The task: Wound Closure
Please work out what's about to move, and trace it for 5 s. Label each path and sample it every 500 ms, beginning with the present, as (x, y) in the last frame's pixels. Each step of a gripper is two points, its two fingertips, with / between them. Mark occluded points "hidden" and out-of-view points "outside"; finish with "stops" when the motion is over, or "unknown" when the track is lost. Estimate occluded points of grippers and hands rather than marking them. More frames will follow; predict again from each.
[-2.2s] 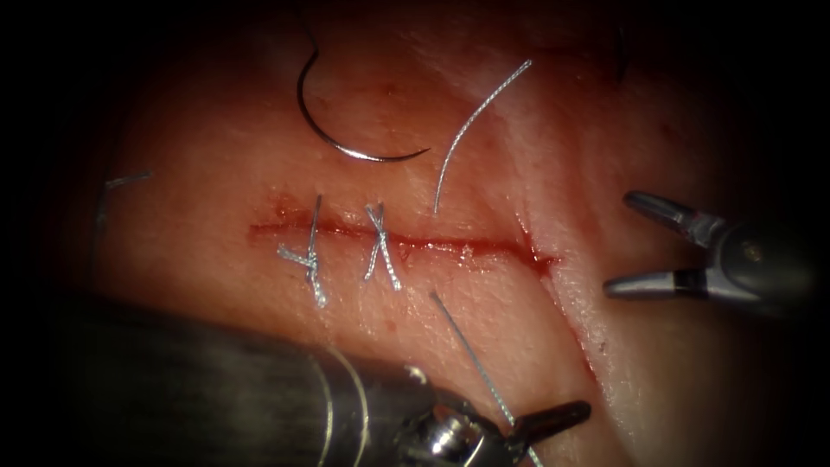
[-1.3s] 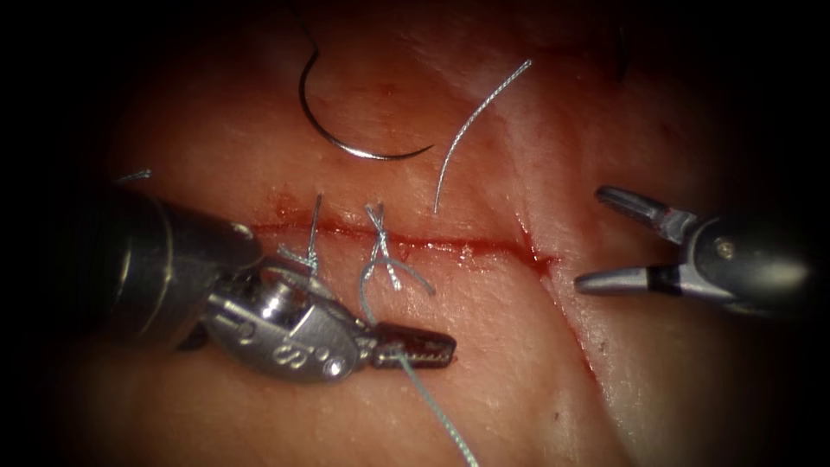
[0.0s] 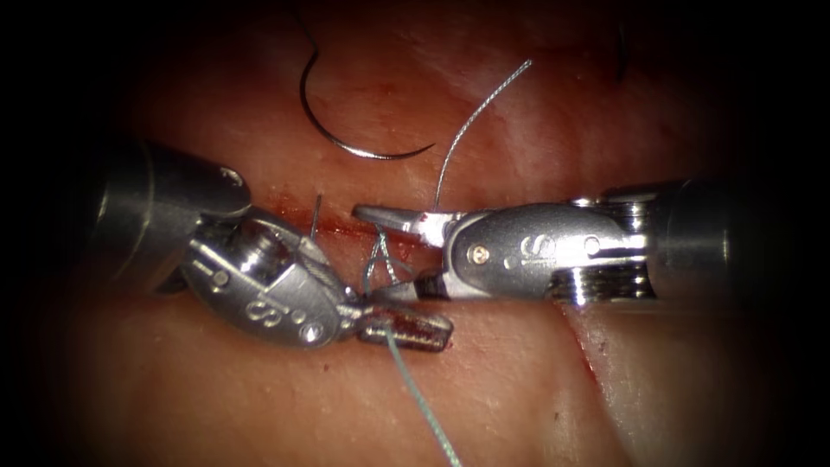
light blue suture thread: (415, 283) (415, 276) (441, 272) (456, 268) (456, 267) (442, 263) (406, 248) (370, 233) (391, 231) (413, 229) (434, 227)
left gripper: (451, 327)/(445, 346) (450, 327)/(444, 346) (452, 285)/(403, 406) (476, 277)/(409, 451) (533, 333)/(469, 465) (525, 366)/(462, 445) (419, 340)/(386, 390) (314, 314)/(310, 335) (351, 289)/(348, 308) (389, 265)/(385, 281) (427, 240)/(423, 254)
right gripper: (354, 211)/(366, 298) (370, 252)/(371, 266) (409, 238)/(411, 249) (437, 224)/(439, 234) (445, 216)/(447, 226) (462, 221)/(463, 244) (501, 237)/(500, 291) (539, 252)/(538, 337) (501, 211)/(501, 272) (463, 170)/(463, 206) (425, 128)/(425, 140)

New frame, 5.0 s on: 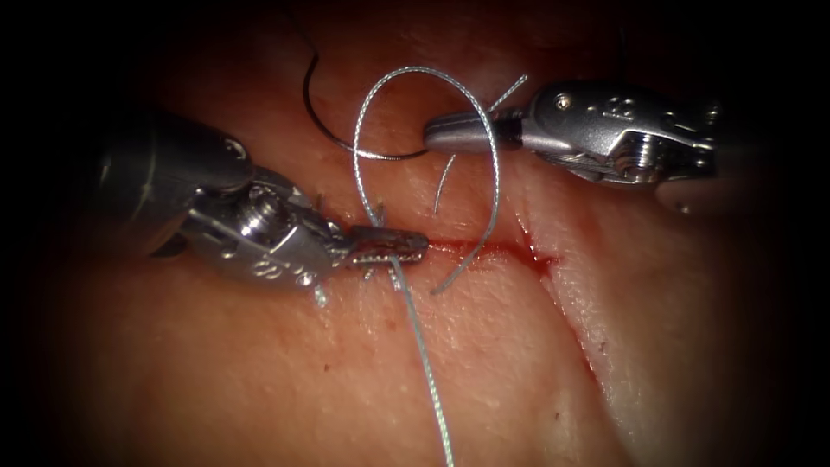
light blue suture thread: (434, 227) (442, 238) (450, 249) (458, 259) (450, 249) (463, 246) (468, 249) (460, 253) (451, 258) (450, 262) (453, 265)
left gripper: (427, 240)/(423, 254) (447, 252)/(441, 269) (466, 264)/(460, 284) (486, 276)/(479, 298) (455, 164)/(447, 187) (455, 93)/(448, 113) (458, 99)/(453, 118) (444, 120)/(440, 138) (431, 141)/(427, 159) (429, 166)/(425, 184) (435, 193)/(431, 211)
right gripper: (425, 128)/(425, 140) (412, 127)/(408, 159) (398, 125)/(390, 177) (384, 123)/(372, 196) (387, 147)/(376, 222) (384, 173)/(377, 253) (382, 176)/(381, 256) (383, 168)/(387, 245) (385, 159)/(393, 233) (399, 149)/(403, 217) (423, 137)/(415, 198)

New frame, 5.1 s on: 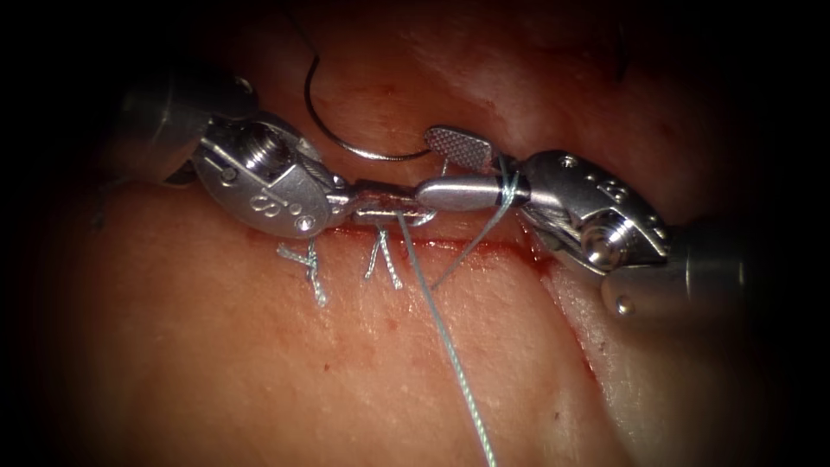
light blue suture thread: (454, 266) (456, 272) (454, 272) (458, 272) (451, 272) (452, 261) (454, 249) (468, 252) (486, 259) (446, 279) (437, 279)
left gripper: (436, 198)/(432, 217) (446, 221)/(441, 237) (440, 243)/(436, 258) (463, 269)/(458, 284) (451, 262)/(447, 278) (431, 168)/(427, 184) (410, 75)/(406, 91) outside outside outside outside
right gripper: (428, 135)/(418, 195) (468, 154)/(438, 200) (454, 153)/(428, 193) (446, 157)/(418, 193) (411, 161)/(409, 169) (420, 195)/(416, 203) (429, 229)/(424, 238) (429, 273)/(423, 282) (428, 319)/(420, 328) (414, 344)/(405, 355) (398, 370)/(389, 382)

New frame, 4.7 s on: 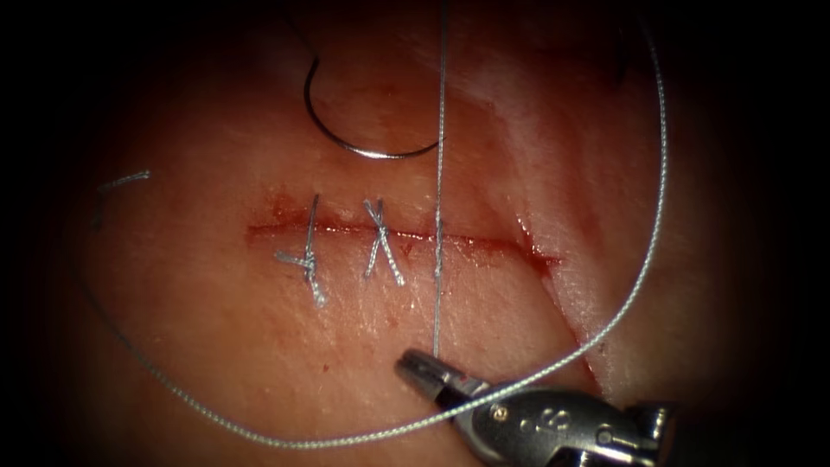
light blue suture thread: (441, 279) (434, 279) (436, 281) (441, 266) (437, 267) (420, 275) (403, 282) (405, 281) (414, 274) (420, 278) (430, 288)
left gripper: outside outside outside outside (441, 48)/(441, 66) (449, 151)/(448, 170) (457, 253)/(455, 274) (454, 293)/(451, 312) (424, 258)/(422, 275) (398, 231)/(396, 246) (394, 224)/(393, 239)
right gripper: (407, 353)/(398, 365) (392, 381)/(383, 394) (406, 391)/(398, 402) (487, 360)/(479, 379) (426, 253)/(408, 320) (367, 200)/(355, 245) (308, 148)/(301, 171) (322, 99)/(318, 112) (365, 126)/(365, 141) (405, 153)/(412, 171) (437, 179)/(479, 234)

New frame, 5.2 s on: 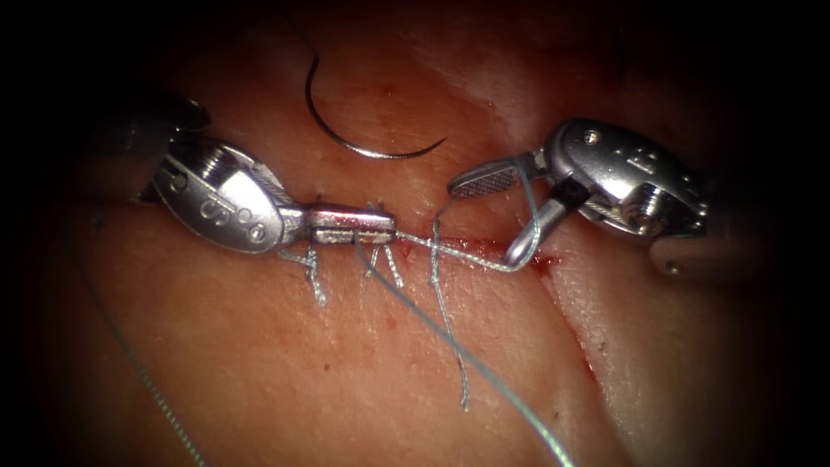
light blue suture thread: (434, 292) (434, 297) (438, 304) (445, 318) (444, 326) (433, 320) (420, 309) (413, 305) (418, 305) stops
left gripper: (394, 223)/(393, 237) (402, 240)/(400, 254) (414, 247)/(411, 260) (422, 244)/(419, 257) (422, 247)/(419, 261) (420, 298)/(417, 313) (416, 378)/(414, 394) (424, 461)/(420, 465) outside outside outside
right gripper: (449, 191)/(507, 263) (428, 209)/(491, 280) (422, 232)/(488, 303) (419, 319)/(487, 376) (416, 375)/(479, 416) (421, 346)/(465, 376) (430, 288)/(450, 304) (419, 230)/(428, 242) (433, 203)/(442, 214) (440, 185)/(448, 195) (443, 169)/(451, 179)

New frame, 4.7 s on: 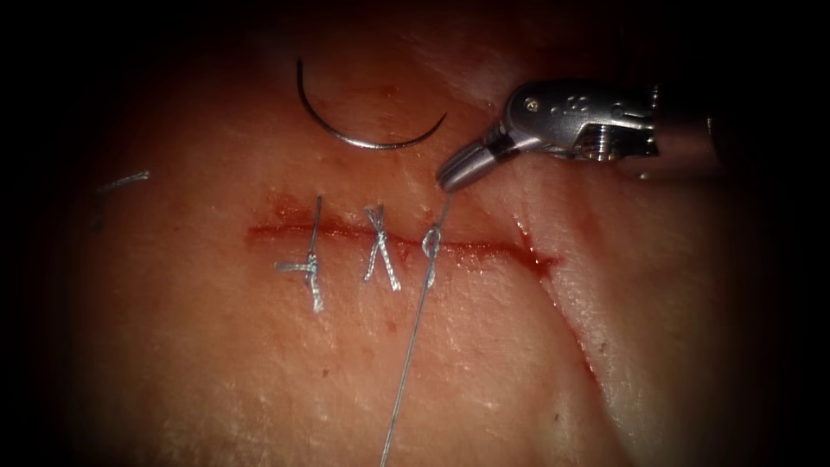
light blue suture thread: (420, 306) (422, 306) (421, 306) (415, 305) (410, 304) (383, 296) (434, 270) (494, 252) (510, 246) (520, 254) (525, 261)
left gripper: outside outside outside outside outside (346, 333)/(344, 362) (458, 152)/(455, 178) (522, 62)/(520, 85) (526, 45)/(524, 64) (513, 82)/(512, 99) (493, 115)/(492, 130)
right gripper: (438, 179)/(446, 189) (446, 162)/(454, 172) (469, 136)/(477, 154) (515, 95)/(523, 134) (560, 54)/(569, 114) (536, 54)/(538, 121) (414, 108)/(413, 182) (350, 154)/(343, 227) (324, 184)/(313, 252) (330, 193)/(326, 261) (371, 186)/(367, 255)

